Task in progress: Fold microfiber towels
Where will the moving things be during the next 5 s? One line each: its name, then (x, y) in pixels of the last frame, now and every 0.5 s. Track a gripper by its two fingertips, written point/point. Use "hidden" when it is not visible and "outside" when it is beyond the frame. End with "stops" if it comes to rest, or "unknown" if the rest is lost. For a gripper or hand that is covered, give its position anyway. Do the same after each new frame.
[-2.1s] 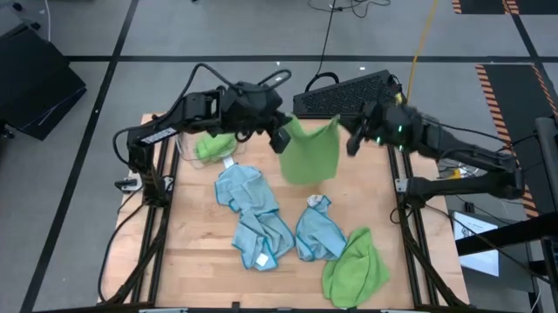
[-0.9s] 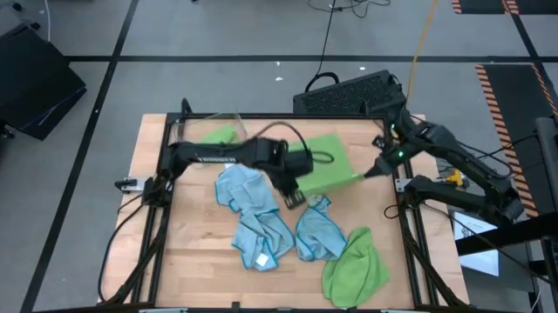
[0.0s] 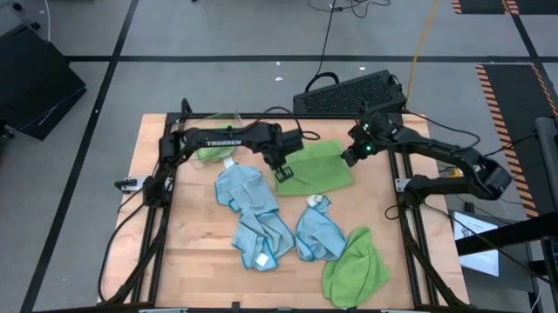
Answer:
green microfiber towel: (313, 169) (311, 167) (310, 166) (311, 165) (311, 165) (311, 165) (311, 166) (308, 172) (304, 177) stops
robot's left gripper: (277, 163)/(277, 163) (282, 148)/(282, 148) (276, 143)/(281, 148) (270, 176)/(279, 182) (274, 192)/(288, 193) (275, 186)/(288, 185) (276, 186)/(286, 184) (278, 189)/(279, 189) (278, 204)/(278, 204) stops
robot's right gripper: (340, 156)/(340, 156) (339, 145)/(339, 145) (337, 143)/(342, 142) (352, 168)/(358, 167) (349, 172)/(354, 169) (349, 182)/(353, 178) (351, 189)/(353, 184) (308, 167)/(311, 164) (281, 165)/(281, 158) (270, 170)/(267, 163) (265, 175)/(262, 165)

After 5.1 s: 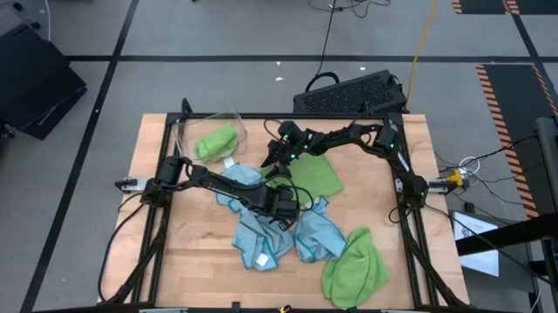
green microfiber towel: (303, 178) (303, 179) (308, 177) (310, 151) (324, 181) (322, 169) (321, 166) (324, 174) (326, 178) stops
robot's left gripper: (278, 204)/(278, 205) (275, 205)/(275, 205) (273, 184)/(273, 184) (283, 142)/(283, 143) (297, 168)/(297, 169) (295, 146)/(295, 146) (300, 146)/(300, 146) (305, 169)/(305, 170) (307, 176)/(309, 181) (309, 175)/(313, 182) (303, 165)/(310, 169)
robot's right gripper: (264, 177)/(261, 167) (264, 174)/(264, 171) (282, 156)/(282, 155) (318, 129)/(318, 129) (340, 155)/(340, 155) (322, 137)/(322, 137) (325, 135)/(325, 135) (333, 156)/(333, 156) (337, 169)/(338, 167) (341, 170)/(347, 166) (332, 159)/(337, 157)

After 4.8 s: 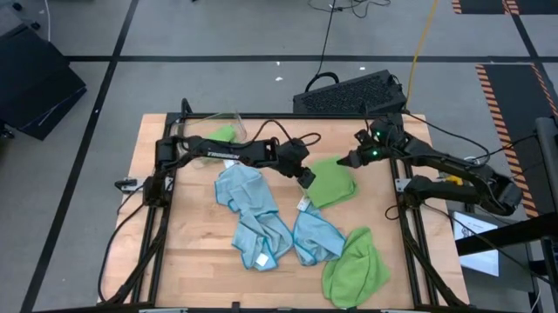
green microfiber towel: (328, 182) (326, 182) (327, 182) (327, 183) (328, 181) (325, 173) (313, 140) (314, 169) (312, 138) (313, 156) (316, 183)
robot's left gripper: (306, 172)/(312, 177) (291, 159)/(302, 163) (292, 165)/(303, 172) (295, 172)/(303, 178) (302, 182)/(302, 182) (303, 173)/(303, 173) (295, 127)/(295, 127) (288, 161)/(288, 161) (294, 140)/(294, 140) (291, 164)/(291, 164) (294, 189)/(294, 189)
robot's right gripper: (336, 162)/(340, 160) (328, 158)/(335, 155) (328, 158)/(336, 152) (332, 165)/(337, 158) (327, 164)/(329, 161) (331, 161)/(331, 161) (320, 124)/(320, 124) (328, 155)/(328, 155) (325, 127)/(325, 127) (330, 163)/(330, 163) (334, 184)/(334, 184)

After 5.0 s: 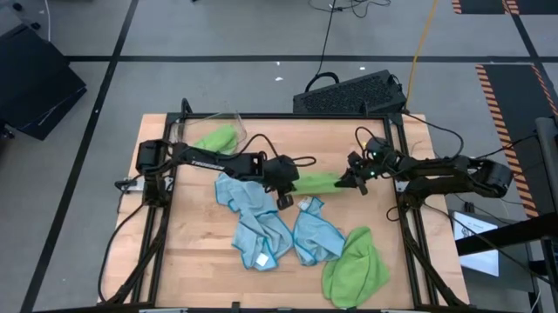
green microfiber towel: (316, 183) (318, 183) (320, 187) (322, 189) (322, 188) (323, 189) (323, 188) (322, 188) (320, 176) (318, 157) (316, 123)
robot's left gripper: (294, 189)/(294, 189) (294, 175)/(294, 175) (297, 189)/(298, 189) (295, 179)/(297, 183) (302, 166)/(307, 173) (306, 178)/(311, 186) (309, 183)/(313, 190) (309, 184)/(313, 191) (308, 183)/(312, 190) (288, 163)/(295, 167) (299, 165)/(307, 163)
robot's right gripper: (334, 184)/(334, 184) (335, 180)/(335, 180) (336, 190)/(336, 190) (337, 185)/(339, 185) (333, 181)/(341, 182) (350, 193)/(361, 195) (341, 192)/(352, 197) (332, 188)/(342, 194) (330, 187)/(332, 188) (323, 163)/(323, 163) (328, 122)/(328, 123)

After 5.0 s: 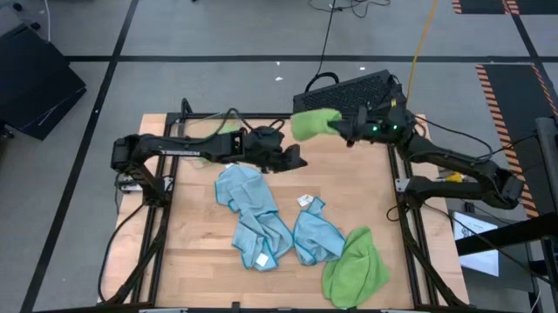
green microfiber towel: (316, 123) (320, 113) (323, 103) (325, 93) (325, 85) (322, 86) (318, 87) (314, 85) (308, 78) (263, 97) (230, 117)
robot's left gripper: (299, 165)/(307, 163) (307, 149)/(309, 136) (304, 128)/(299, 115) (307, 117)/(300, 101) (307, 122)/(299, 104) (309, 112)/(301, 92) (314, 103)/(304, 83) (307, 91)/(301, 75) (300, 69)/(300, 68) (259, 70)/(259, 70) (221, 100)/(222, 100)
robot's right gripper: (328, 122)/(328, 123) (337, 109)/(337, 109) (339, 97)/(339, 98) (334, 96)/(333, 97) (341, 80)/(340, 81) (331, 85)/(331, 85) (331, 83)/(331, 84) (329, 87)/(328, 88) (330, 88)/(327, 90) (339, 82)/(330, 95) (340, 84)/(332, 96)

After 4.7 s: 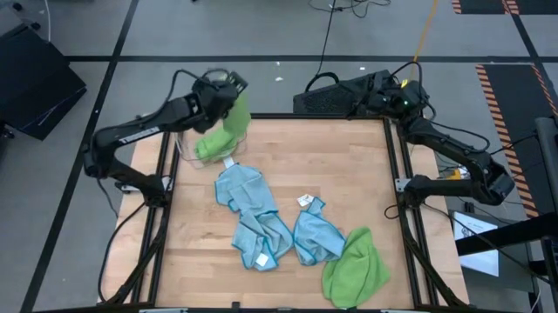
green microfiber towel: (235, 111) (226, 121) (223, 120) (224, 116) (225, 117) (224, 118) (222, 127) (217, 136) (214, 139) (212, 141) (210, 143)
robot's left gripper: (233, 87)/(234, 86) (217, 107)/(218, 107) (216, 100)/(216, 100) (218, 95)/(218, 95) (217, 106)/(218, 105) (219, 98)/(219, 97) (218, 112)/(218, 111) (209, 122)/(209, 121) (200, 143)/(207, 134) (187, 145)/(198, 136) (205, 133)/(214, 127)

